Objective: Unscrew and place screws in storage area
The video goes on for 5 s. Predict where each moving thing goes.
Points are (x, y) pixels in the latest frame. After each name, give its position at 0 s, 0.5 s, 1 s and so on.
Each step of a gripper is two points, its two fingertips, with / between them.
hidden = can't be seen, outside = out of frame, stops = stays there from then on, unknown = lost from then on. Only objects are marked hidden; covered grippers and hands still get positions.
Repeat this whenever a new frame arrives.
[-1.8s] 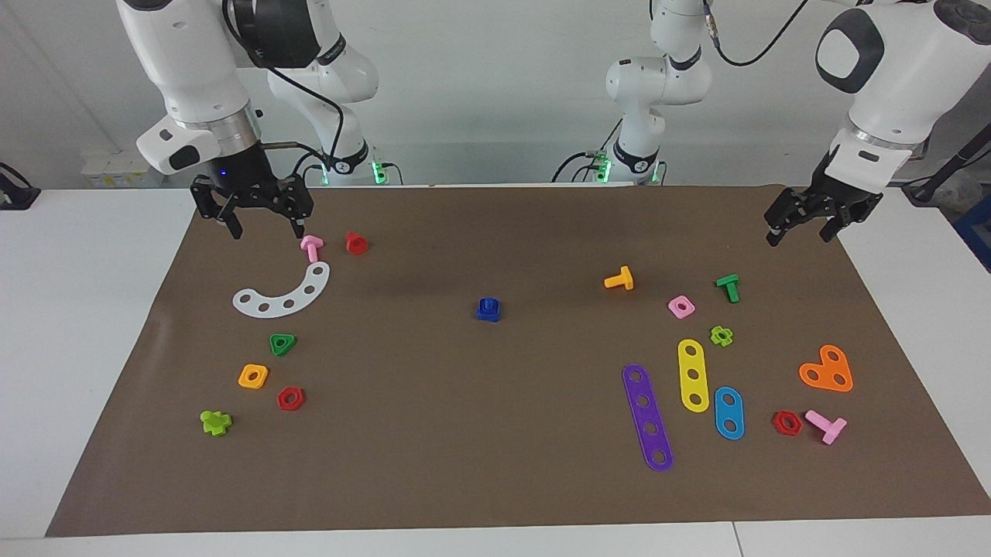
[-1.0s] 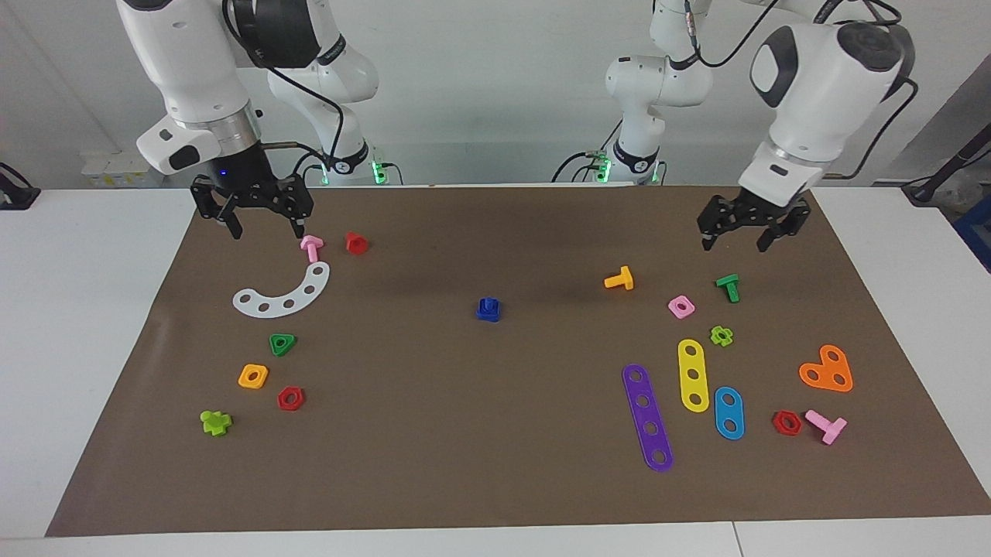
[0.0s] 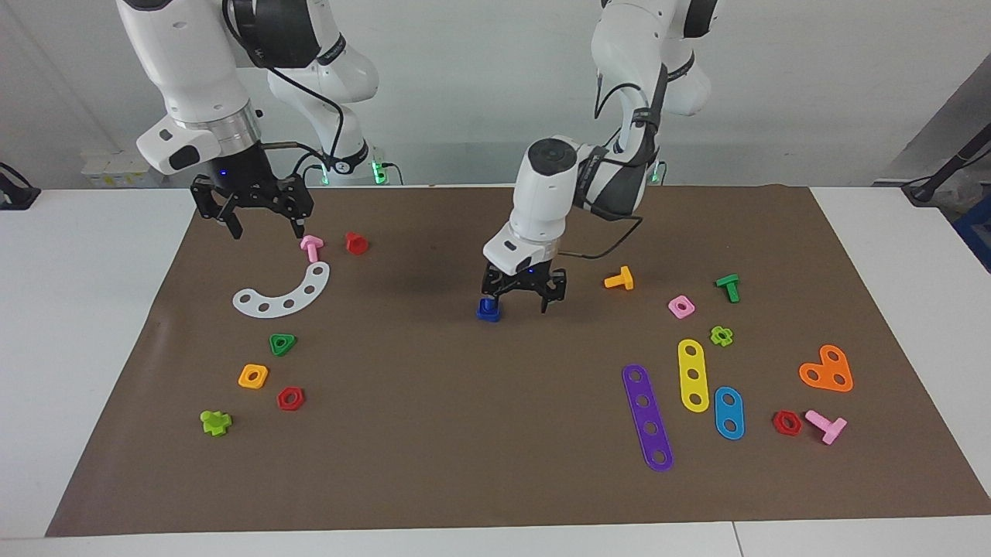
blue square nut: (488, 311) (488, 311) (488, 311) (490, 312) (511, 315) (592, 327) (654, 338) stops
robot's left gripper: (497, 306)/(541, 309) (470, 310)/(510, 315) (470, 306)/(502, 311) (479, 308)/(498, 311) (488, 306)/(509, 308) (583, 336)/(604, 335) (653, 337)/(673, 338) (645, 334)/(686, 334) (714, 338)/(755, 334) (779, 287)/(822, 282) (789, 239)/(837, 236)
robot's right gripper: (240, 234)/(298, 234) (238, 234)/(296, 234) (240, 234)/(297, 234) (240, 234)/(298, 234) (240, 234)/(298, 234) (274, 238)/(329, 235) (355, 272)/(405, 268) (428, 307)/(473, 305) (463, 318)/(503, 315) (472, 315)/(505, 312) (486, 316)/(500, 314)

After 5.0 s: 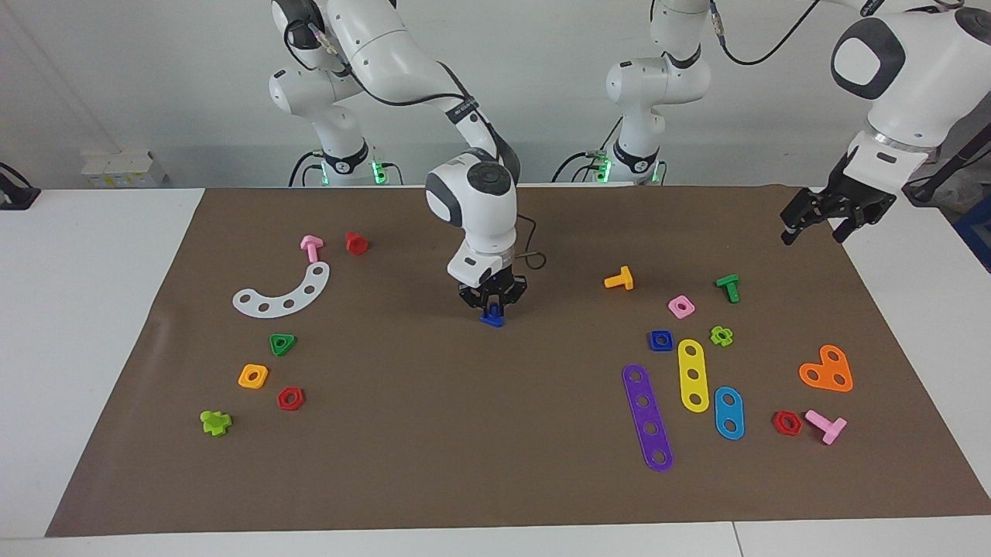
blue triangular-head screw: (491, 316) (461, 321) (420, 331) (368, 344) (348, 347) stops
robot's left gripper: (790, 241)/(838, 238) (767, 235)/(818, 232) (776, 234)/(827, 230) stops
robot's right gripper: (485, 316)/(501, 314) (477, 315)/(486, 315) (413, 331)/(422, 331) (350, 346)/(359, 346) (342, 346)/(351, 346) (313, 320)/(354, 325) (269, 281)/(323, 283) (249, 242)/(308, 243) (235, 225)/(295, 223) stops

